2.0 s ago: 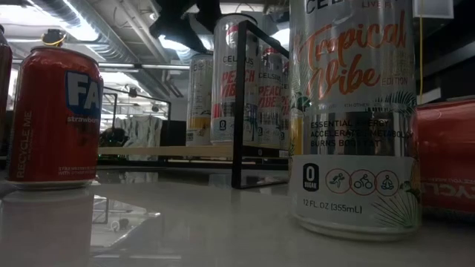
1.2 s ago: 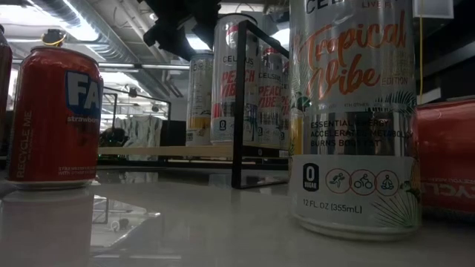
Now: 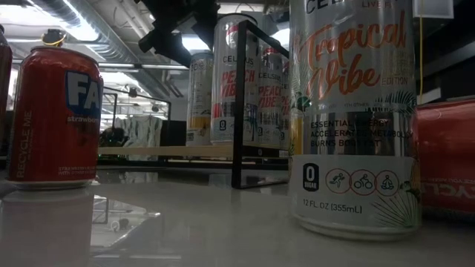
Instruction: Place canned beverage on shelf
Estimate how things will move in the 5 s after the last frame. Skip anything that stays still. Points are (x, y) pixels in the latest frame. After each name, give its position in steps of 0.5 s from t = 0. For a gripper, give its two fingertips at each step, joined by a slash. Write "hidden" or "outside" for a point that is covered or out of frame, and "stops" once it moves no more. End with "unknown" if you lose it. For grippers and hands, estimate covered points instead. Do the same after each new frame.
silver and yellow Celsius can: (205, 99) (206, 99) (208, 98) (209, 96) (211, 95) stops
robot's left gripper: (199, 70)/(222, 59) (200, 70)/(218, 62) (203, 70)/(218, 62) (205, 65)/(216, 53) (213, 63)/(220, 50) (218, 63)/(223, 48) (218, 63)/(223, 49) (217, 65)/(223, 47) (217, 65)/(224, 46) (224, 59)/(232, 38) (220, 52)/(230, 34)

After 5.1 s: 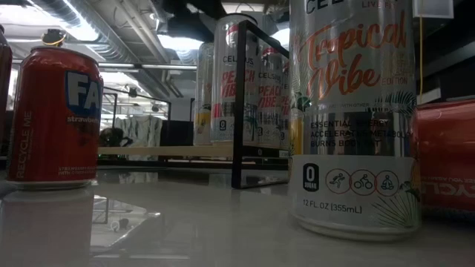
robot's left gripper: (218, 43)/(227, 23) (192, 38)/(198, 15) (190, 58)/(208, 41) (202, 58)/(223, 41) (209, 53)/(231, 36) (212, 66)/(235, 52) (214, 65)/(233, 55) (215, 64)/(231, 55) (227, 61)/(240, 51) (230, 65)/(241, 54) (228, 66)/(240, 55)

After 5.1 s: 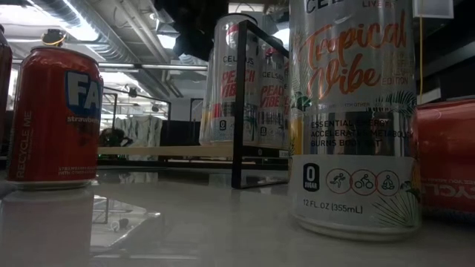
robot's left gripper: (228, 66)/(240, 55) (228, 66)/(240, 55) (228, 67)/(242, 53) (227, 67)/(242, 52) (219, 35)/(231, 12) (178, 64)/(187, 48) (182, 89)/(194, 82) (193, 88)/(207, 81) (186, 85)/(199, 77) (185, 72)/(194, 60) (185, 65)/(194, 54)
robot's right gripper: outside/(318, 5) outside/(318, 6) outside/(318, 5) outside/(318, 5) outside/(318, 5) outside/(318, 5) outside/(318, 5) outside/(318, 5) outside outside outside

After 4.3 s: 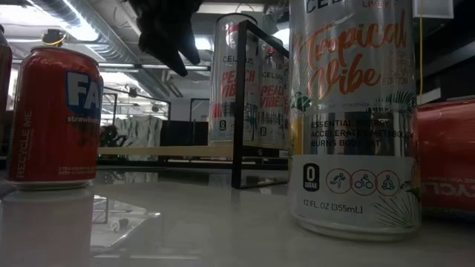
robot's left gripper: (186, 75)/(197, 65) (185, 67)/(195, 57) (183, 60)/(190, 47) (192, 45)/(200, 26) (189, 41)/(196, 19) (189, 42)/(196, 19) (189, 42)/(196, 19) (189, 42)/(196, 20) (189, 42)/(196, 20) (189, 41)/(197, 19) (197, 24)/outside
robot's right gripper: outside/(299, 1) outside outside outside outside outside outside outside outside outside/(306, 9) outside/(305, 5)

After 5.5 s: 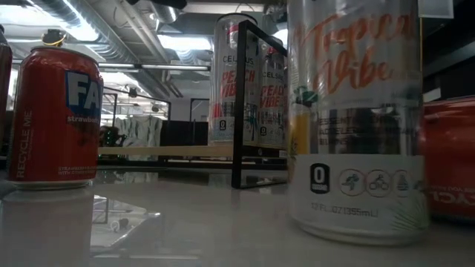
Celsius Tropical Vibe can: (357, 93) (317, 61) (244, 31) (166, 6) hidden (157, 1) (157, 2) (157, 2) (161, 1) (160, 13) (160, 30)
robot's left gripper: (184, 5)/outside outside outside outside outside outside outside outside outside outside (177, 47)/(183, 34)

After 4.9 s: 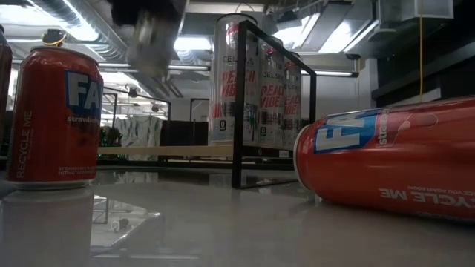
Celsius Tropical Vibe can: (157, 26) (179, 58) (181, 75) (185, 86) (184, 88) stops
robot's left gripper: (174, 37)/(179, 24) (190, 71)/(196, 58) (195, 93)/(202, 82) (195, 98)/(204, 87) (194, 101)/(203, 91) (194, 101)/(203, 91) (194, 100)/(203, 90) (194, 100)/(204, 89) (193, 101)/(205, 88) (195, 95)/(208, 81) (195, 74)/(206, 57)

